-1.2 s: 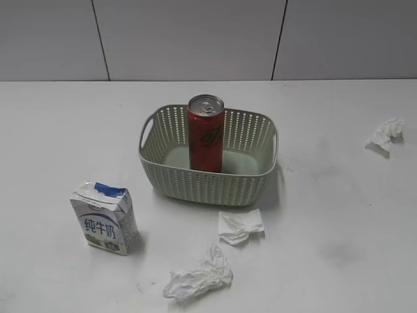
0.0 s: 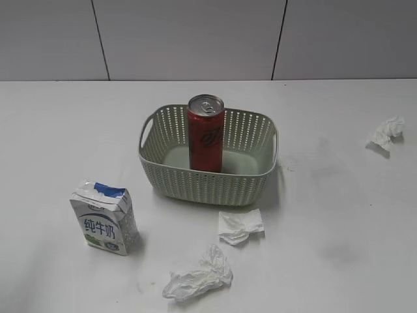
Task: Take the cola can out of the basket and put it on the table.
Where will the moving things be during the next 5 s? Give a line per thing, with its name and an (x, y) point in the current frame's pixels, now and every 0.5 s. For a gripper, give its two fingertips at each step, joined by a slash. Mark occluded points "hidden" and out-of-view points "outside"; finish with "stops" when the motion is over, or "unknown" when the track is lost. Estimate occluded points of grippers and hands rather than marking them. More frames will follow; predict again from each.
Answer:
red cola can: (206, 138) (206, 138) (206, 138) (206, 138) (204, 137) (193, 110) (89, 62) (10, 117) (9, 179) (16, 194) (16, 194)
robot's left gripper: outside outside/(26, 6) (155, 15)/(192, 35) (199, 104)/(229, 125) (202, 129)/(225, 147) (194, 94)/(218, 112) (84, 21)/(117, 35) outside outside/(15, 190) outside/(20, 193) outside/(20, 172)

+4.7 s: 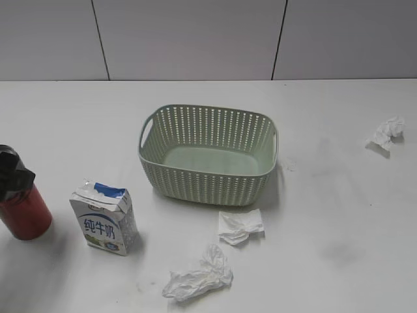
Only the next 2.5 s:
robot's left gripper: outside/(24, 186) outside/(5, 137) outside outside stops

